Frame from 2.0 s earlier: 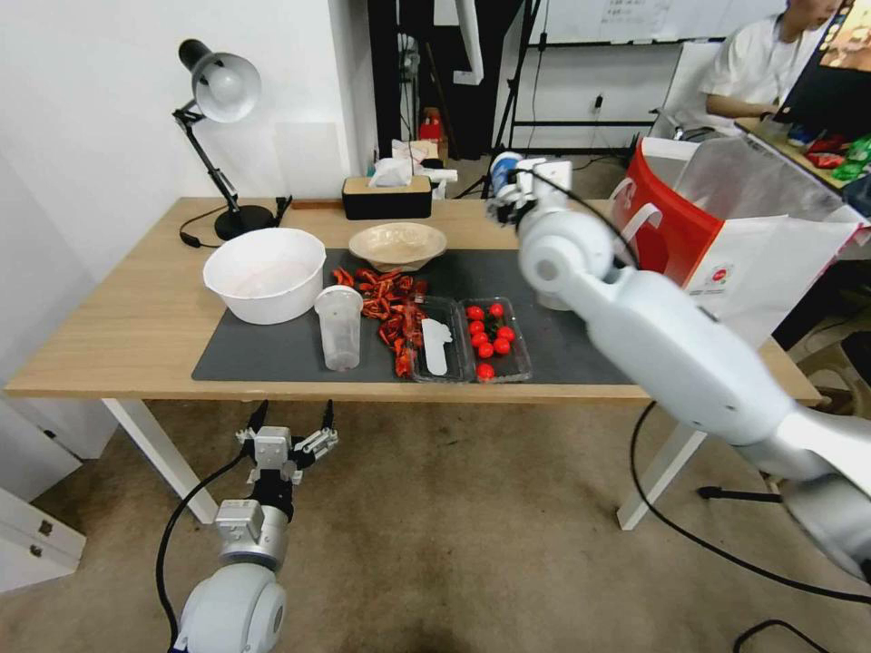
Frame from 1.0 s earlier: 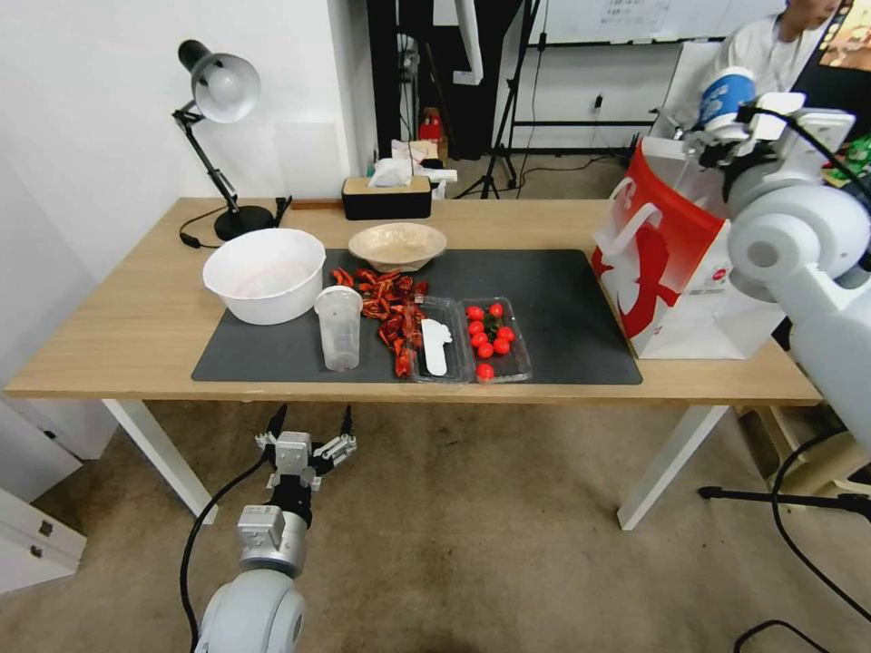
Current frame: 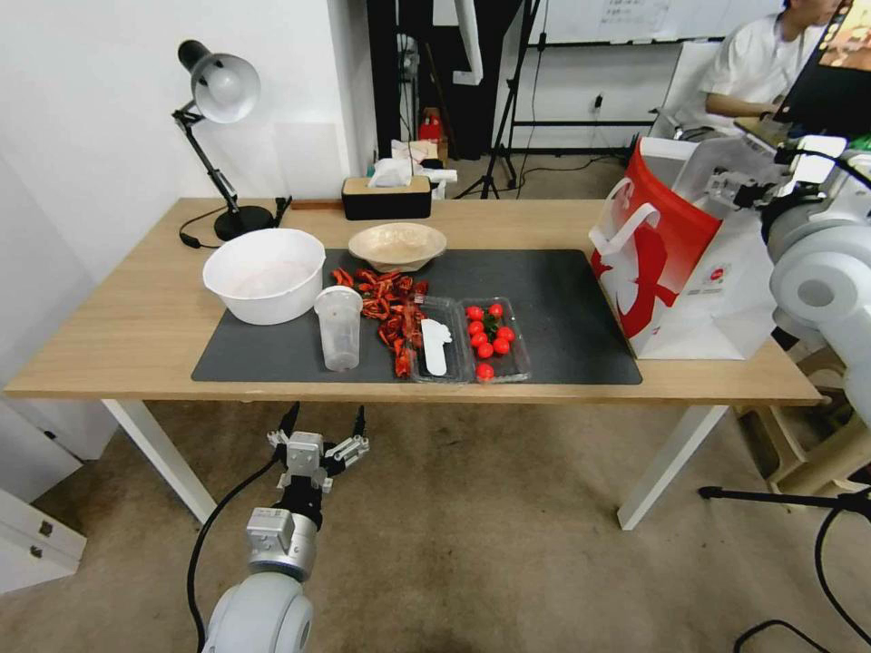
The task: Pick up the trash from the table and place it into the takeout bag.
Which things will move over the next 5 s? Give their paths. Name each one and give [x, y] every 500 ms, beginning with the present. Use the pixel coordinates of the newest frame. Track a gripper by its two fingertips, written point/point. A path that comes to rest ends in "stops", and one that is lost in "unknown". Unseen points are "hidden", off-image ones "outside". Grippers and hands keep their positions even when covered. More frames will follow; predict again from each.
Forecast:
robot's left gripper: [299, 402]/[361, 406] [296, 402]/[359, 406] [292, 403]/[356, 406] [293, 403]/[356, 405] [297, 404]/[360, 406] [297, 406]/[359, 408] [277, 379]/[341, 378] [257, 335]/[323, 334] [302, 325]/[356, 320] [315, 311]/[366, 303] [317, 326]/[366, 315]
robot's right gripper: [807, 174]/[722, 163] [739, 149]/[663, 142] [666, 243]/[598, 249] [680, 351]/[614, 356] [653, 409]/[591, 410] [647, 417]/[585, 418] [646, 420]/[585, 420] [632, 406]/[573, 408] [631, 410]/[570, 413] [633, 414]/[572, 417] [637, 419]/[575, 422]

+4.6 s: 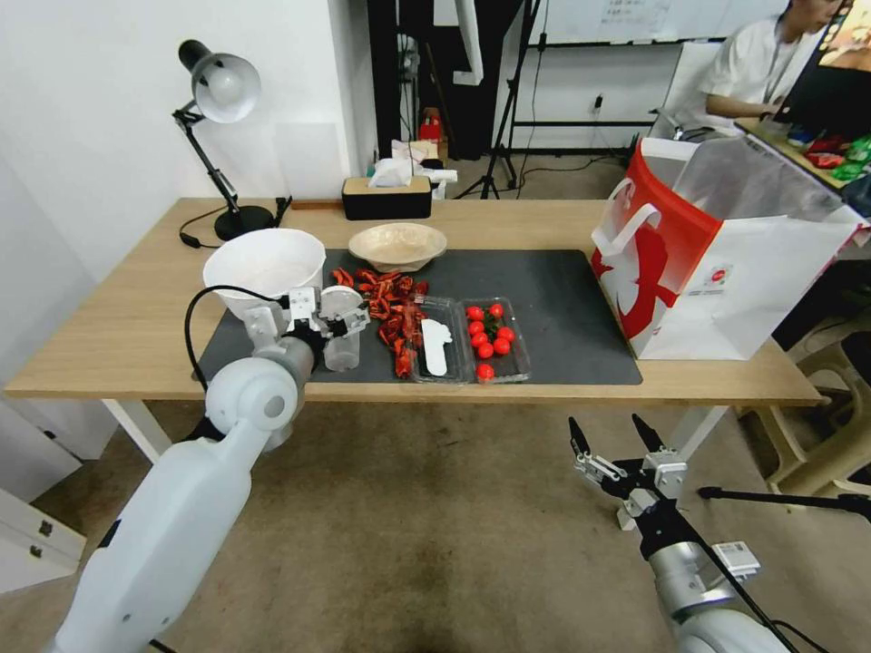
clear plastic cup with lid: [339, 326] [340, 325] [347, 308] [365, 268] [400, 221] [517, 151] [624, 122] [676, 139] [718, 162] [726, 175] hidden
robot's left gripper: [318, 312]/[369, 303] [317, 328]/[365, 317] [329, 326]/[357, 319] [356, 291]/[367, 288] [414, 207]/[415, 207] [544, 143]/[545, 143] [654, 115]/[655, 115] [713, 126]/[715, 126] [741, 158]/[741, 158] [717, 172]/[735, 182] [693, 154]/[749, 183]
robot's right gripper: [634, 415]/[573, 418] [637, 420]/[576, 422] [636, 423]/[575, 425] [635, 421]/[572, 423] [639, 425]/[575, 427] [640, 431]/[573, 433] [642, 437]/[574, 438] [640, 436]/[573, 438] [645, 443]/[577, 444] stops

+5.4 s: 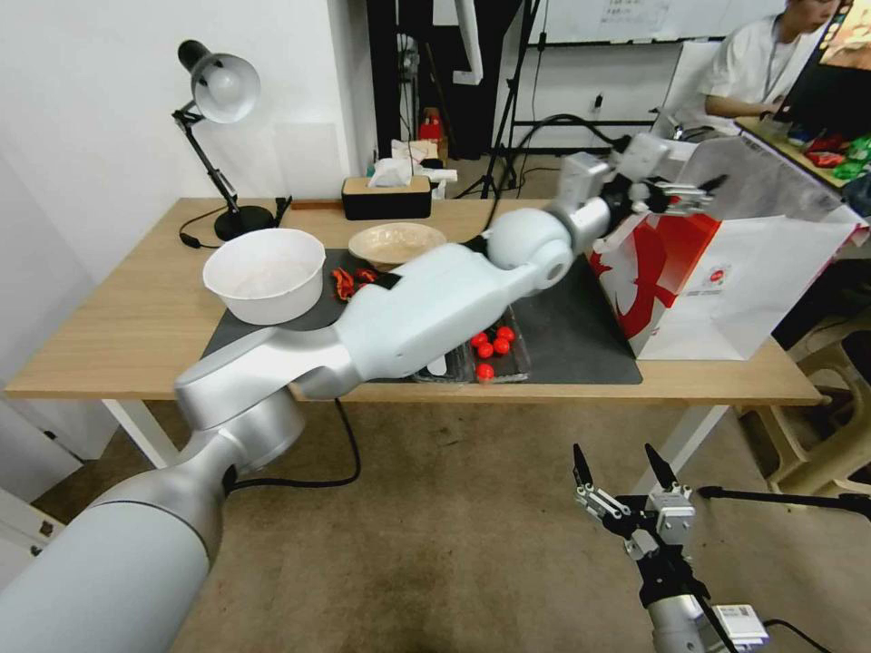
robot's left gripper: [641, 143]/[707, 171] [491, 216]/[543, 239] [395, 275]/[447, 297] [289, 333]/[349, 343] [252, 384]/[315, 383] [250, 403]/[314, 401] [253, 408]/[316, 406] [254, 404]/[317, 402] [283, 305]/[342, 308] [344, 253]/[392, 248] [380, 262]/[421, 240]
robot's right gripper: [648, 444]/[578, 444] [638, 435]/[571, 437] [629, 435]/[563, 437] [627, 435]/[561, 438] [626, 432]/[561, 435] [626, 429]/[562, 432] [626, 428]/[562, 431] [622, 426]/[560, 429] [627, 426]/[564, 430] [636, 431]/[571, 433] [645, 437]/[579, 438]

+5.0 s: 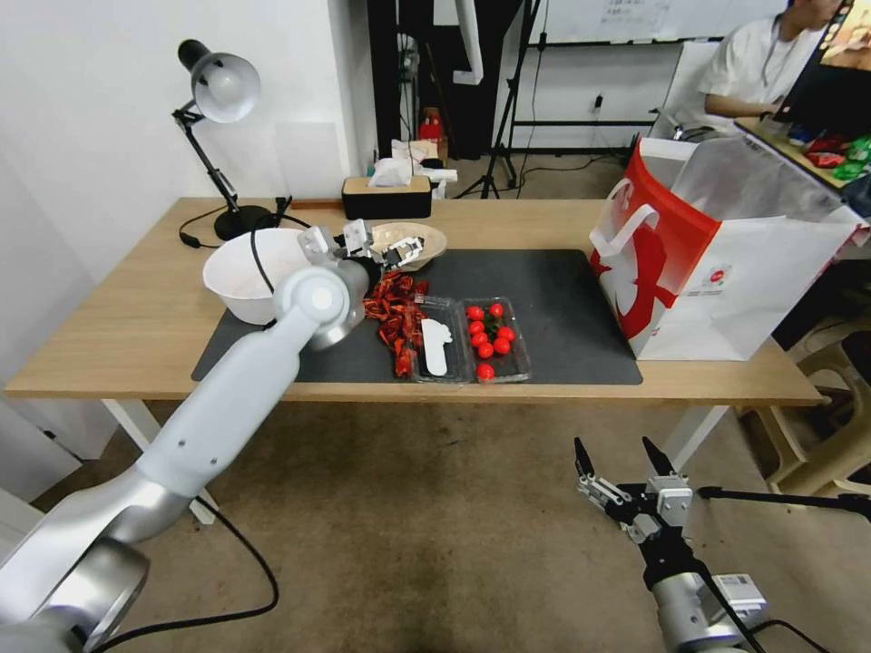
beige paper bowl: [397, 246] [398, 246] [398, 246] [409, 235] [459, 182] [510, 128] [600, 86] [685, 85] [727, 117] [712, 163] hidden
robot's left gripper: [380, 262]/[421, 240] [372, 270]/[408, 240] [373, 274]/[402, 247] [382, 264]/[393, 254] [397, 229]/[397, 229] [481, 134]/[482, 134] [586, 83]/[586, 83] [652, 83]/[653, 83] [681, 118]/[681, 118] [664, 129]/[686, 136] [557, 149]/[613, 166]
robot's right gripper: [645, 437]/[579, 438] [646, 439]/[579, 440] [646, 442]/[578, 442] [642, 443]/[575, 444] [641, 444]/[574, 444] [640, 446]/[571, 447] [645, 454]/[575, 453] [643, 455]/[574, 454] stops

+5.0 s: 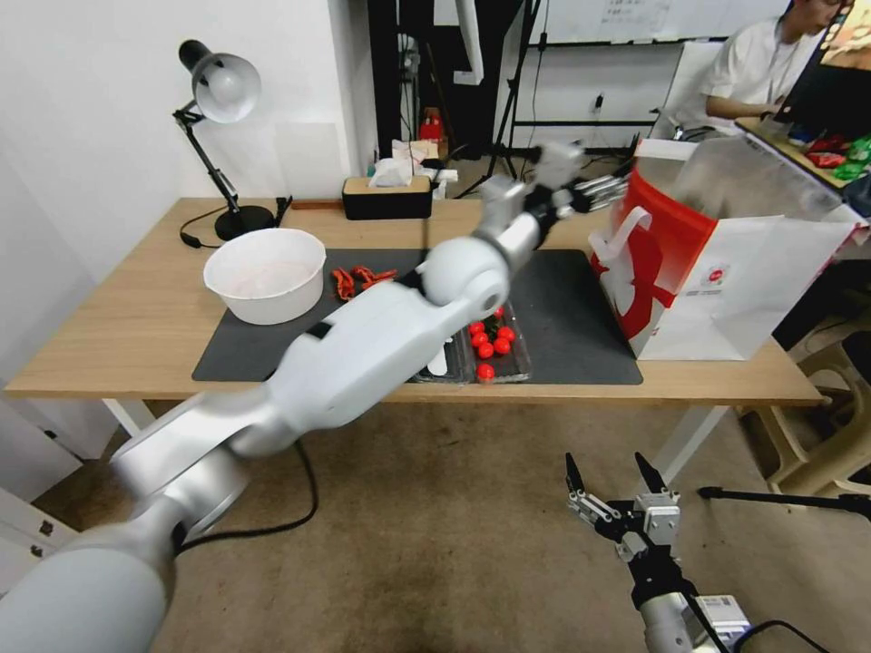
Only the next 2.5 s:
robot's left gripper: [557, 149]/[613, 166] [406, 239]/[461, 257] [282, 292]/[344, 304] [239, 366]/[304, 365] [230, 397]/[295, 393] [230, 410]/[294, 405]
robot's right gripper: [637, 453]/[570, 453] [630, 451]/[564, 452] [629, 424]/[562, 430] [631, 414]/[564, 419] [627, 405]/[561, 411] [626, 402]/[560, 409]

